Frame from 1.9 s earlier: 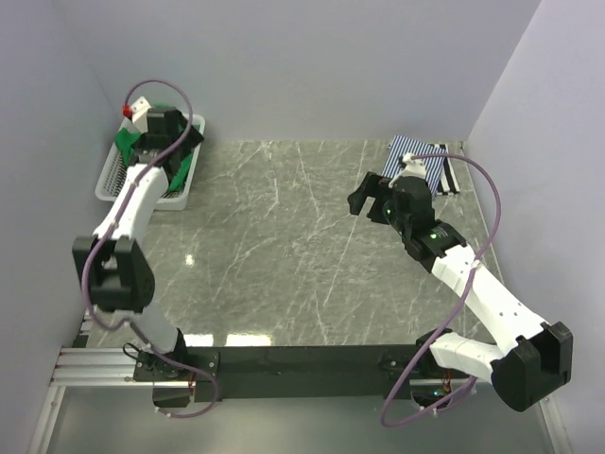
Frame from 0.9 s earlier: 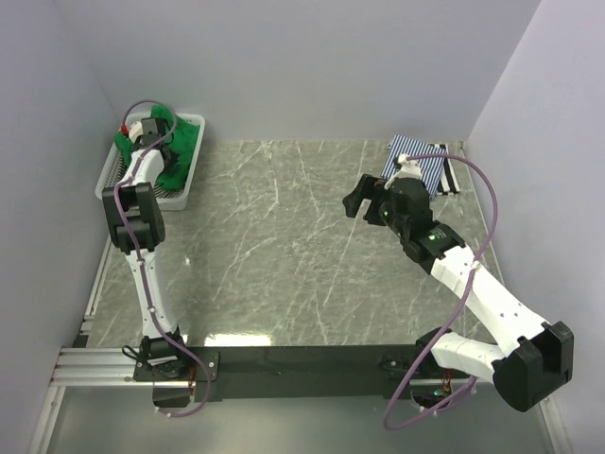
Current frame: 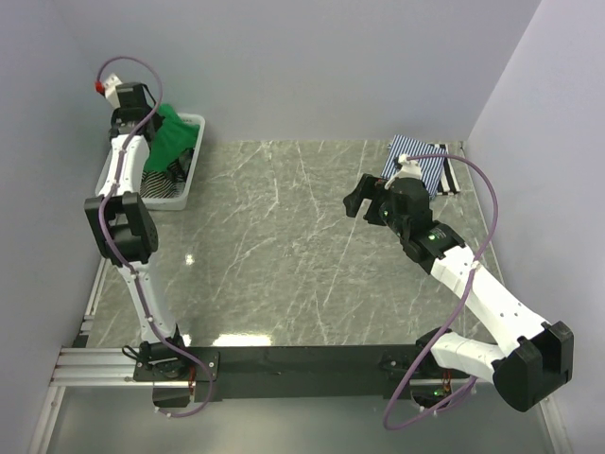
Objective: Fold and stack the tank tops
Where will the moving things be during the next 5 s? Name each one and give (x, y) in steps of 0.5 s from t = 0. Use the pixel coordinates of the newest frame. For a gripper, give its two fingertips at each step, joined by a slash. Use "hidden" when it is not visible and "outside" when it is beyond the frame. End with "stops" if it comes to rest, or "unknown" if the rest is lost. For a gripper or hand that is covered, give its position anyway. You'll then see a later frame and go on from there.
green tank top: (164, 139) (182, 113) (243, 164) (286, 224) (275, 244) (274, 246) (274, 246) (283, 240) (293, 232) (280, 194) (322, 198)
robot's left gripper: (155, 121)/(155, 121) (168, 78)/(168, 78) (244, 80)/(244, 80) (285, 209)/(285, 209) (250, 230)/(267, 220) (233, 260)/(254, 247) (246, 289)/(265, 279) (262, 271)/(262, 271) (256, 216)/(256, 216) (240, 163)/(240, 163) (272, 187)/(272, 187)
robot's right gripper: (345, 199)/(373, 205) (345, 199)/(373, 204) (345, 196)/(373, 200) (320, 224)/(348, 223) (297, 254)/(323, 250) (294, 249)/(319, 246) (295, 240)/(310, 239) (305, 235)/(305, 235) (314, 212)/(314, 212) (340, 155)/(340, 155) (381, 146)/(381, 146)

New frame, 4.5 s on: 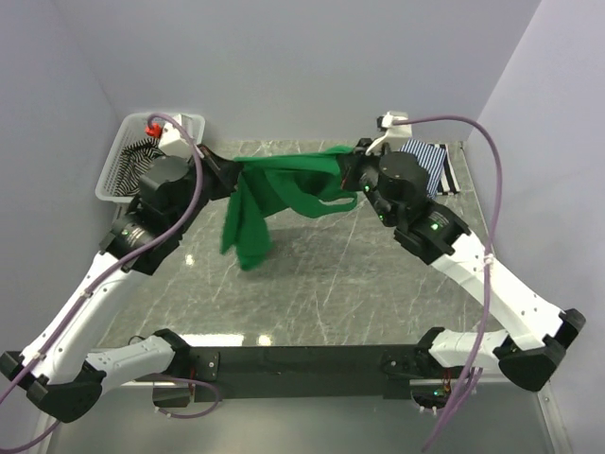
green tank top: (280, 192) (324, 198) (313, 227) (305, 233) (303, 234) (303, 234) (303, 234) (304, 232) (304, 227) (315, 218) (310, 223)
robot's left gripper: (240, 163)/(240, 163) (272, 187)/(272, 187) (266, 192)/(266, 192) (240, 219)/(257, 206) (287, 256)/(298, 255) (292, 271)/(305, 274) (288, 277)/(299, 279) (289, 264)/(289, 264) (247, 236)/(247, 236) (236, 227)/(236, 227) (230, 238)/(230, 238)
robot's right gripper: (340, 155)/(340, 155) (381, 146)/(381, 146) (320, 120)/(320, 120) (308, 143)/(328, 141) (356, 225)/(372, 228) (351, 244)/(365, 247) (348, 247)/(362, 250) (346, 254)/(359, 257) (347, 256)/(347, 256) (372, 210)/(372, 210) (354, 235)/(370, 237)

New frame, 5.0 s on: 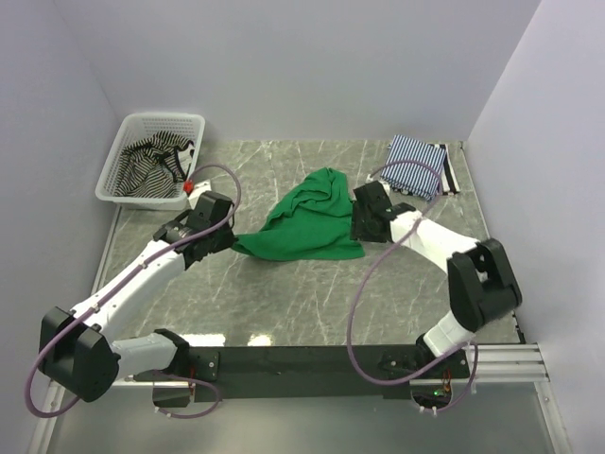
green tank top: (310, 223) (305, 223) (305, 223) (304, 218) (301, 187) (306, 172) (293, 124) (290, 148) (300, 229) (301, 237) (301, 237)
robot's left gripper: (230, 238)/(230, 238) (219, 235)/(219, 235) (220, 235)/(220, 235) (221, 229)/(221, 229) (207, 168)/(207, 168) (183, 93)/(183, 93) (192, 35)/(192, 35) (188, 139)/(188, 139) (230, 286)/(230, 286) (228, 301)/(228, 301) (220, 296)/(234, 279)
robot's right gripper: (355, 236)/(371, 238) (359, 253)/(371, 256) (348, 250)/(357, 253) (363, 238)/(363, 238) (396, 141)/(396, 141) (413, 62)/(413, 62) (373, 49)/(373, 49) (374, 152)/(374, 152) (375, 280)/(375, 280) (380, 280)/(381, 280) (375, 281)/(383, 285)

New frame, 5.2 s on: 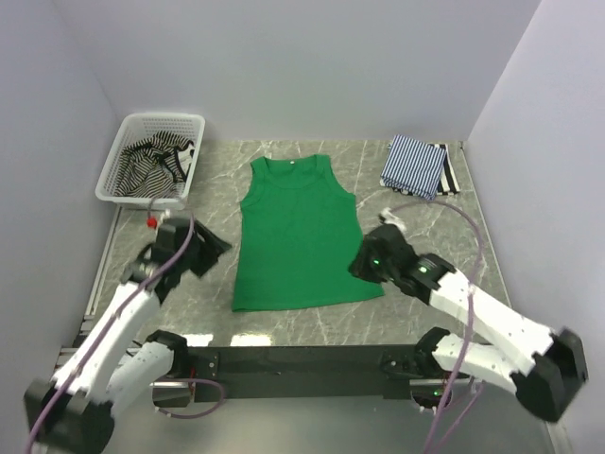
robot's left gripper: (217, 261)/(230, 247) (235, 190)/(247, 183) (238, 205)/(252, 200) (239, 204)/(252, 200) (240, 204)/(252, 200) (240, 206)/(252, 202) (237, 211)/(249, 207) (238, 208)/(242, 206) (235, 207)/(235, 207) (234, 200)/(234, 200) (256, 192)/(256, 192)
robot's right gripper: (349, 268)/(356, 270) (250, 265)/(255, 265) (225, 301)/(231, 299) (228, 305)/(236, 301) (230, 309)/(239, 305) (234, 306)/(234, 306) (236, 309)/(236, 309) (234, 309)/(234, 309) (233, 315)/(233, 315) (243, 303)/(243, 303) (268, 301)/(268, 301)

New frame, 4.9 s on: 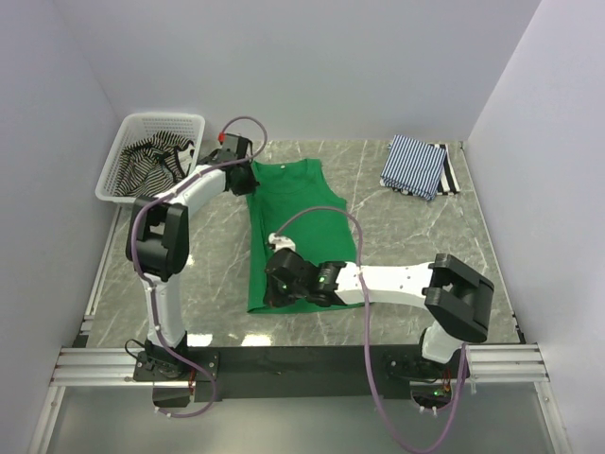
robot's left gripper: (254, 191)/(254, 191) (266, 193)/(266, 193) (276, 194)/(276, 194) (279, 195)/(279, 195) (284, 199)/(284, 199) (287, 199)/(287, 199) (282, 191)/(300, 186) (319, 171)/(337, 168) (339, 190)/(358, 192) (340, 191)/(353, 195) (343, 196)/(354, 200)
robot's right gripper: (265, 301)/(265, 301) (284, 298)/(284, 298) (297, 298)/(297, 298) (305, 301)/(305, 301) (308, 304)/(308, 304) (308, 306)/(308, 306) (328, 278)/(341, 282) (366, 282)/(379, 291) (368, 291)/(381, 301) stops

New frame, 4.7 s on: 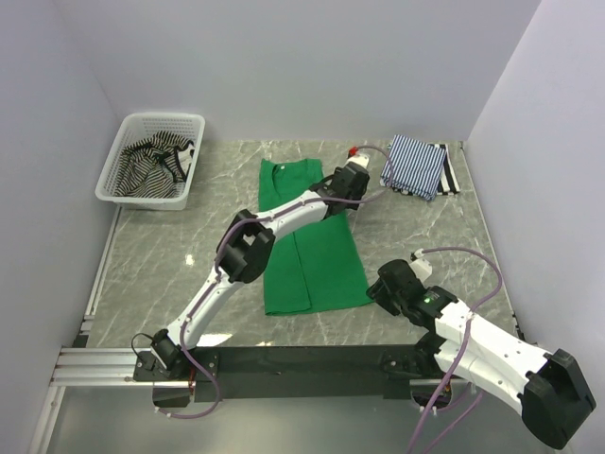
green tank top: (308, 243) (308, 243) (308, 243) (308, 243) (308, 243) (304, 241) (299, 240) stops
robot's left gripper: (341, 195)/(354, 199) (344, 195)/(355, 200) (343, 200)/(354, 204) (347, 201)/(349, 202) (343, 197)/(343, 197) (332, 184)/(332, 184) (309, 192)/(309, 192) (297, 194)/(297, 194) (292, 197)/(292, 197) (285, 193)/(298, 190) (258, 224)/(273, 216)
robot's right gripper: (368, 291)/(379, 299) (369, 292)/(378, 300) (367, 290)/(376, 298) (371, 295)/(371, 295) (374, 296)/(374, 296) (356, 290)/(356, 290) (330, 292)/(330, 292) (316, 296)/(316, 296) (310, 295)/(310, 295) (302, 292)/(316, 291) (338, 293)/(352, 296)

